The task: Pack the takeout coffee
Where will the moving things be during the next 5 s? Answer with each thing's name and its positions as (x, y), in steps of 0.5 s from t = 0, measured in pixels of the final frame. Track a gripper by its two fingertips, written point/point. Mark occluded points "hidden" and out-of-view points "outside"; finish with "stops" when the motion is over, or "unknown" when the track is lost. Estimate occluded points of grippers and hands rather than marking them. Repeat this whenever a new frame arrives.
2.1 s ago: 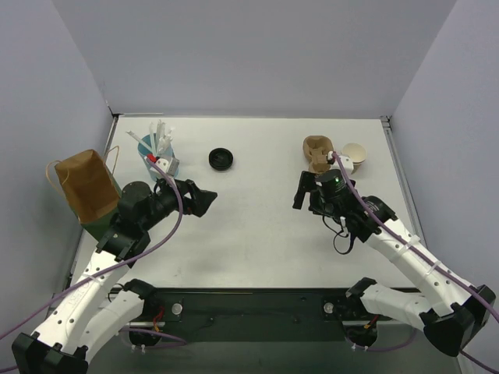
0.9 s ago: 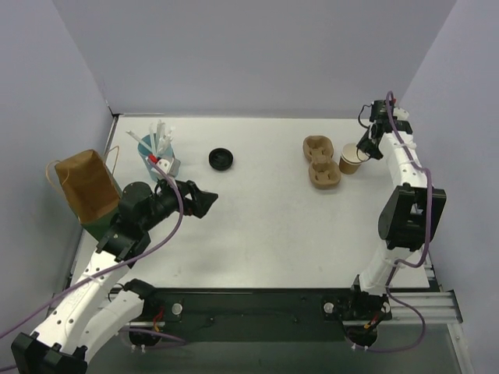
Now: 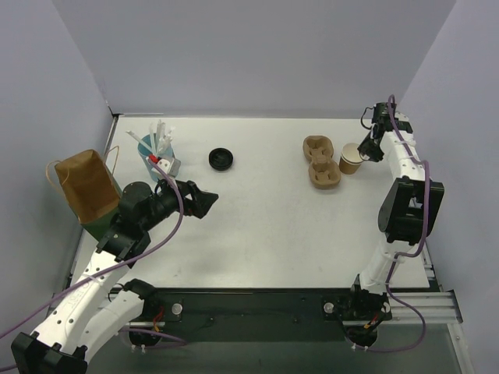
brown paper cup: (352, 157) (352, 157) (352, 157) (351, 157) (351, 157) (352, 155) (335, 161) (300, 188) stops
brown paper cup: (351, 160) (351, 160) (351, 160) (350, 160) (351, 160) (351, 159) (332, 165) (296, 192) stops
robot's left gripper: (196, 185)/(217, 194) (197, 186)/(217, 195) (197, 186)/(217, 195) (197, 186)/(217, 195) (197, 186)/(217, 195) (197, 186)/(217, 195) (220, 185)/(238, 191) (264, 195)/(280, 197) (276, 197)/(291, 197) stops
robot's right gripper: (364, 156)/(370, 160) (363, 158)/(369, 162) (363, 159)/(368, 162) (362, 160)/(366, 163) (362, 159)/(364, 160) (368, 158)/(370, 159) (342, 165)/(345, 167) (314, 192)/(316, 193) stops

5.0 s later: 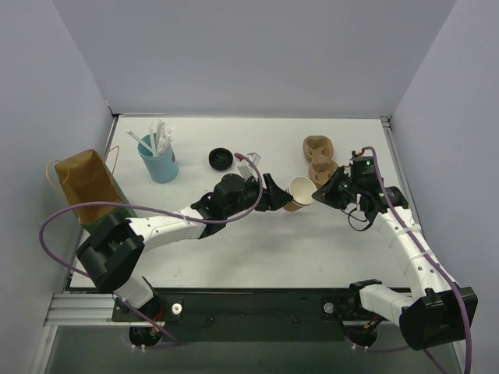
brown paper cup: (300, 192) (300, 192) (299, 193) (299, 197) (302, 192) (312, 202) (342, 200) (362, 177) (367, 151) (333, 147) (265, 212)
brown paper cup: (296, 196) (296, 196) (296, 198) (294, 208) (295, 205) (309, 209) (341, 207) (360, 186) (362, 167) stops
robot's left gripper: (278, 196)/(292, 197) (278, 196)/(291, 197) (275, 199)/(289, 199) (273, 206)/(287, 207) (258, 194)/(274, 197) (213, 184)/(235, 191) (202, 187)/(225, 196) (196, 188)/(219, 198) (195, 189)/(218, 199) (192, 190)/(216, 201) (191, 190)/(215, 201)
robot's right gripper: (314, 195)/(316, 197) (314, 195)/(316, 197) (313, 195)/(315, 197) (311, 201)/(314, 203) (315, 194)/(317, 195) (323, 207)/(325, 208) (359, 208)/(362, 209) (376, 181)/(378, 183) (381, 156)/(383, 159) (351, 149)/(353, 151) (279, 208)/(282, 209)

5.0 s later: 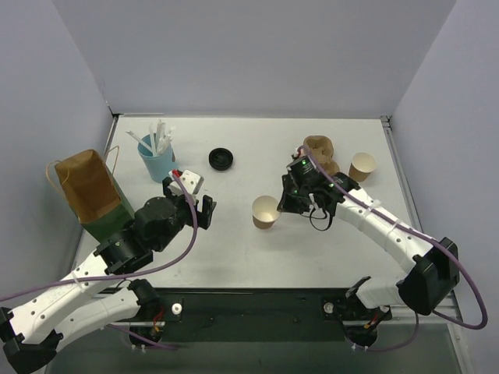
brown paper cup: (265, 212) (252, 220) stops
robot's left gripper: (191, 190)/(215, 201) (190, 190)/(214, 201) (192, 192)/(215, 203) (215, 166)/(235, 175) (224, 157)/(236, 162) (227, 152)/(238, 157) (223, 155)/(234, 159) (216, 159)/(225, 164) (217, 164)/(226, 169) stops
robot's right gripper: (279, 208)/(282, 209) (265, 216)/(268, 217) (265, 211)/(274, 213) (281, 221)/(304, 218) (292, 225)/(316, 219) stops

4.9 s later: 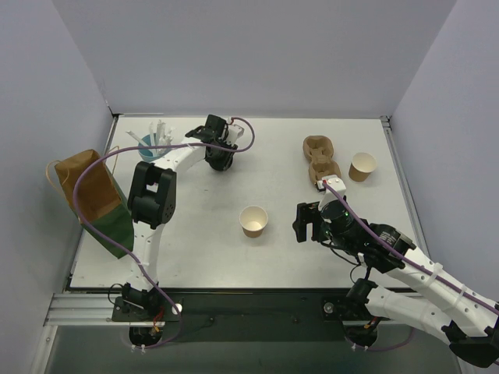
black plastic lid: (220, 159) (215, 161) (216, 160) (234, 145) (246, 156) (248, 157) (249, 158) (248, 160) (248, 167) (261, 191) (267, 215)
robot's left gripper: (219, 166)/(226, 170) (222, 168)/(224, 169) (225, 164)/(225, 164) (243, 148)/(243, 148) (250, 160)/(250, 160) (249, 161)/(249, 161) (249, 159)/(249, 160) (250, 163)/(250, 163) (248, 165)/(247, 168) (217, 164)/(231, 175) (194, 181)/(216, 196)
robot's right gripper: (294, 225)/(319, 219) (295, 224)/(320, 218) (294, 224)/(319, 218) (288, 210)/(311, 201) (282, 180)/(294, 180) (259, 167)/(260, 173) (254, 163)/(252, 168) (248, 165)/(247, 168) (250, 169)/(250, 171) (270, 183)/(272, 184) (280, 213)/(284, 213)

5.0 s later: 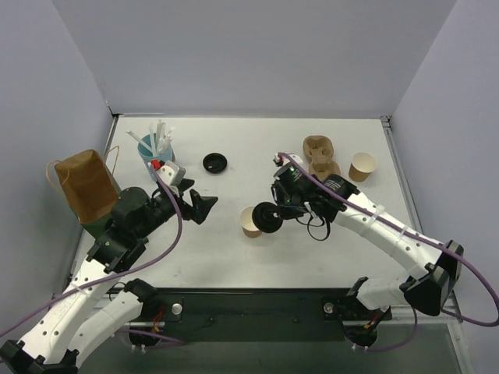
black plastic lid: (267, 217) (256, 218) stops
robot's left gripper: (194, 181)/(216, 196) (184, 179)/(209, 193) (182, 179)/(208, 193) (182, 179)/(207, 193) (181, 179)/(206, 193) (181, 179)/(206, 193) (181, 179)/(206, 193) (181, 179)/(206, 193) (184, 180)/(209, 195) (202, 190)/(224, 202) (225, 201)/(242, 207)
robot's right gripper: (279, 213)/(282, 212) (265, 213)/(268, 212) (264, 212)/(267, 211) (263, 215)/(266, 214) (262, 215)/(265, 214) (262, 212)/(265, 211) (263, 212)/(266, 211) (263, 213)/(267, 211) (260, 212)/(271, 208) (265, 214)/(284, 211) (266, 211)/(279, 211)

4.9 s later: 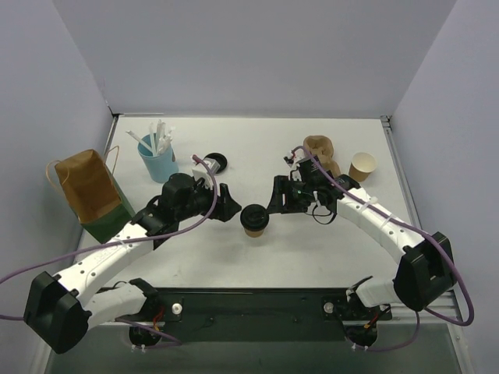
brown paper cup: (254, 221) (254, 221) (255, 221) (256, 220) (257, 219) (256, 219) (256, 218) (259, 214) (261, 212) stops
black plastic lid: (254, 217) (254, 217) (255, 217) (256, 216) (257, 215) (257, 215) (257, 214) (259, 211) (261, 208) stops
robot's left gripper: (224, 200)/(241, 207) (232, 209)/(246, 214) (238, 210)/(251, 215) (242, 210)/(252, 213) (243, 210)/(252, 213) (244, 209)/(252, 213) (244, 208)/(252, 211) (247, 202)/(255, 206) (249, 199)/(257, 203) stops
robot's right gripper: (267, 212)/(281, 212) (263, 210)/(276, 210) (268, 209)/(279, 210) (272, 211)/(280, 213) (269, 211)/(275, 213) (270, 212)/(274, 214) (270, 213)/(274, 214) (274, 206)/(279, 208) (277, 198)/(282, 200) (273, 198)/(277, 201) (273, 200)/(277, 202)

